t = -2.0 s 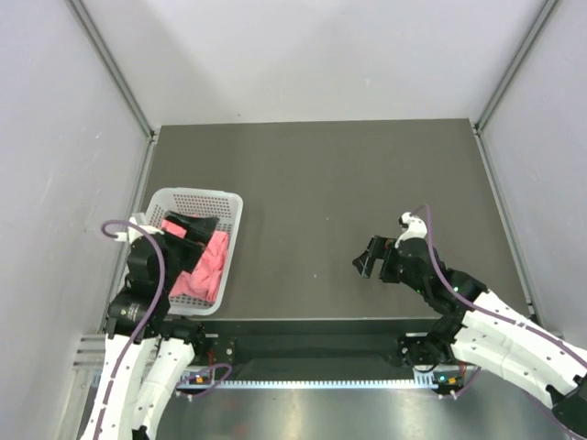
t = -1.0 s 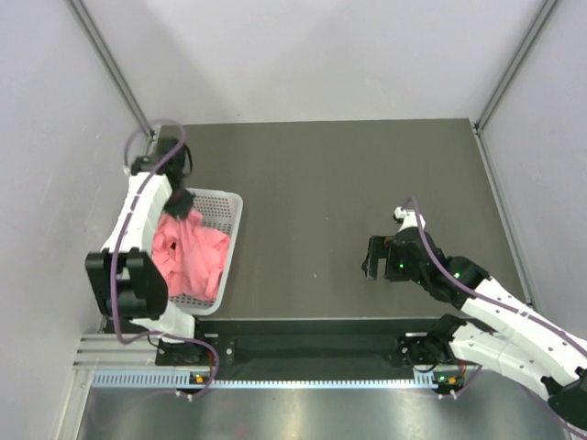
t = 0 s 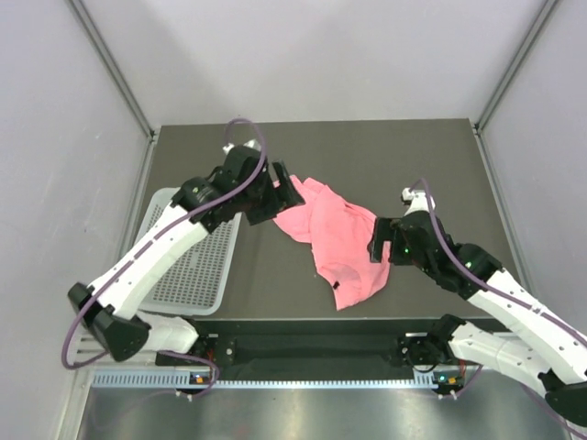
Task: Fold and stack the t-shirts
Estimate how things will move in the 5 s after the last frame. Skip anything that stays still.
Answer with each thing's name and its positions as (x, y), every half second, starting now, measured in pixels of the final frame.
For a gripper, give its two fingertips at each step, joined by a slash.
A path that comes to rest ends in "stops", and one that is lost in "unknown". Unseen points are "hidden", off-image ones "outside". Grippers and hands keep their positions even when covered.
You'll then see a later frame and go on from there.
pink t-shirt: (334, 236) (334, 236) (334, 236) (334, 233) (332, 228) (321, 220) (294, 207) (274, 221) (263, 259) (275, 260) (272, 261)
robot's left gripper: (277, 214)/(303, 202) (260, 251)/(273, 242) (242, 265)/(253, 254) (255, 272)/(275, 255) (297, 256)/(328, 256) (306, 227)/(337, 234) (298, 218)/(298, 218) (176, 146)/(176, 146) (260, 171)/(260, 171) (267, 177)/(267, 177) (264, 181)/(264, 181)
robot's right gripper: (370, 245)/(403, 245) (321, 275)/(345, 264) (314, 271)/(330, 262) (324, 252)/(325, 252) (335, 185)/(336, 186) (337, 184)/(337, 184) (352, 178)/(352, 178) (410, 176)/(410, 176) (332, 253)/(343, 248) (249, 292)/(282, 272) (267, 270)/(291, 261)

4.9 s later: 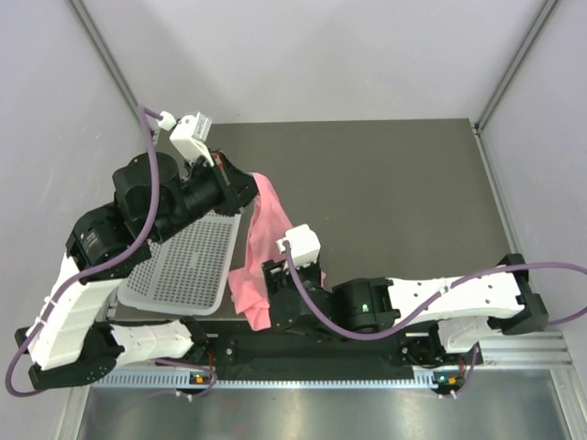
pink t-shirt: (272, 260) (269, 263) (263, 253) (272, 236) (332, 248) (337, 250) (338, 250) (345, 240) (349, 235) (350, 231) (354, 222)
robot's left gripper: (266, 181)/(266, 181) (263, 188)/(263, 188) (225, 185)/(225, 185) (246, 137)/(246, 137) (347, 163)/(376, 170) (265, 230)/(297, 236) (261, 281)/(288, 287) (282, 243)/(282, 243) (259, 230)/(280, 233) (265, 267)/(286, 270) (273, 268)/(294, 270)
robot's right gripper: (266, 267)/(290, 258) (256, 267)/(281, 258) (238, 273)/(239, 273) (307, 226)/(308, 226) (405, 218)/(406, 219) (408, 231)/(435, 239) (403, 237)/(435, 245) (403, 257)/(434, 265) (400, 248)/(430, 255) (415, 249)/(420, 250) (408, 176)/(419, 179)

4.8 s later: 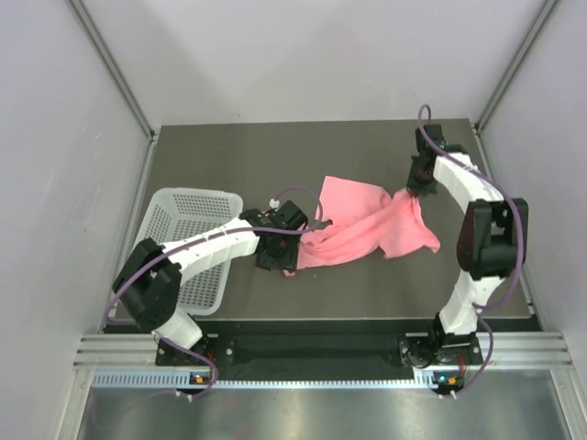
robot's left gripper: (271, 269)/(290, 271) (279, 269)/(299, 272) (286, 262)/(286, 262) (275, 265)/(291, 275) (274, 284)/(281, 286) (276, 289)/(291, 293) (277, 284)/(284, 286) (280, 283)/(280, 283) stops
robot's right gripper: (414, 195)/(415, 196) (410, 197)/(430, 202) (425, 217)/(440, 223) (426, 216)/(442, 223) (426, 216)/(442, 223) (423, 219)/(439, 225) (424, 220)/(439, 227) (436, 230)/(449, 238) (436, 232)/(448, 238) (436, 231)/(445, 236) (435, 224)/(444, 229)

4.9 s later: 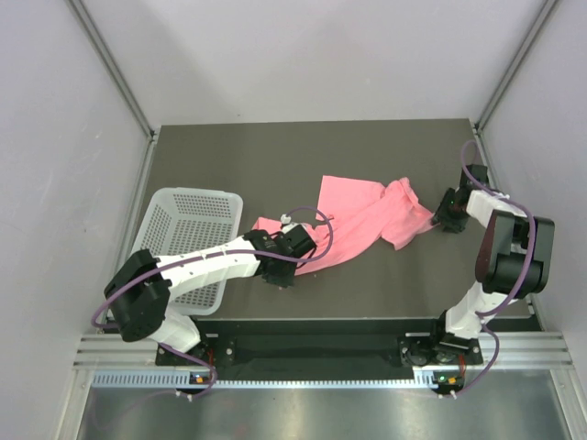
pink t-shirt: (349, 222) (349, 222) (349, 222) (352, 222) (368, 224) (385, 226) (405, 242) (421, 273) (395, 244) (369, 215) (364, 214)
robot's left gripper: (283, 284)/(283, 284) (283, 285)/(283, 285) (283, 285)/(283, 285) (283, 285)/(283, 285) (279, 277)/(279, 277) (266, 253)/(266, 253) (255, 231)/(255, 231) (290, 212)/(290, 212) (276, 180)/(276, 180) (278, 166)/(278, 166) (253, 161)/(253, 161)
robot's right gripper: (435, 224)/(444, 229) (437, 218)/(447, 223) (434, 222)/(443, 227) (436, 221)/(437, 222) (472, 182)/(473, 182) (547, 121)/(548, 122) outside outside (478, 116)/(478, 116) (456, 110)/(456, 111) (439, 109)/(439, 109)

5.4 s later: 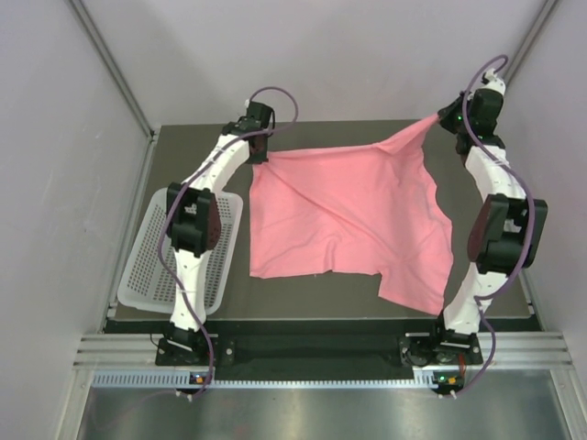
pink t-shirt: (360, 213) (365, 152) (398, 196) (376, 239) (369, 230) (364, 221) (361, 225) (359, 231) stops
robot's left gripper: (253, 163)/(253, 163) (231, 138)/(231, 138) (210, 126)/(210, 126) (257, 126)/(257, 126) (286, 161)/(286, 161) (272, 154)/(272, 154) (268, 157)/(268, 157) (260, 161)/(260, 161) (259, 160)/(259, 160) (261, 167)/(261, 167) (267, 161)/(267, 161)
robot's right gripper: (441, 111)/(442, 111) (547, 46)/(547, 46) outside (547, 98)/(548, 99) (466, 143)/(467, 143) (461, 120)/(461, 121) (460, 140)/(461, 140) (468, 170)/(469, 171) (470, 183)/(470, 184) (466, 195)/(466, 196) (460, 175)/(461, 176)

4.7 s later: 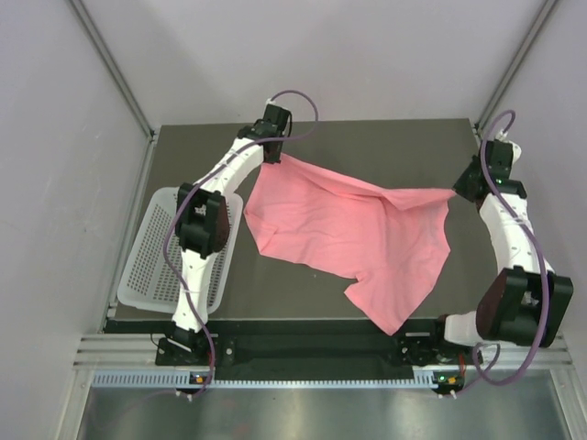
pink t-shirt: (357, 236) (357, 235) (357, 238) (357, 238) (357, 238) (357, 238) (357, 238) (367, 223) stops
white perforated basket: (181, 251) (181, 251) (180, 251) (178, 251) (163, 252) (155, 253) stops
robot's left gripper: (265, 160)/(265, 160) (267, 162)/(267, 162) (257, 180)/(270, 181) (251, 216)/(258, 216) (224, 246)/(228, 245) (251, 226)/(259, 226) (257, 214)/(265, 214) (260, 219)/(267, 220) (271, 214)/(279, 215) (284, 226)/(290, 227) (284, 227)/(291, 228)
robot's right gripper: (462, 189)/(463, 189) (459, 172)/(460, 173) (450, 216)/(455, 219) (439, 221)/(454, 230) (421, 219)/(437, 228) (424, 202)/(448, 211) (428, 198)/(441, 203) (431, 167)/(438, 169) (436, 174)/(460, 184) (429, 235)/(452, 247) (433, 248)/(454, 261)

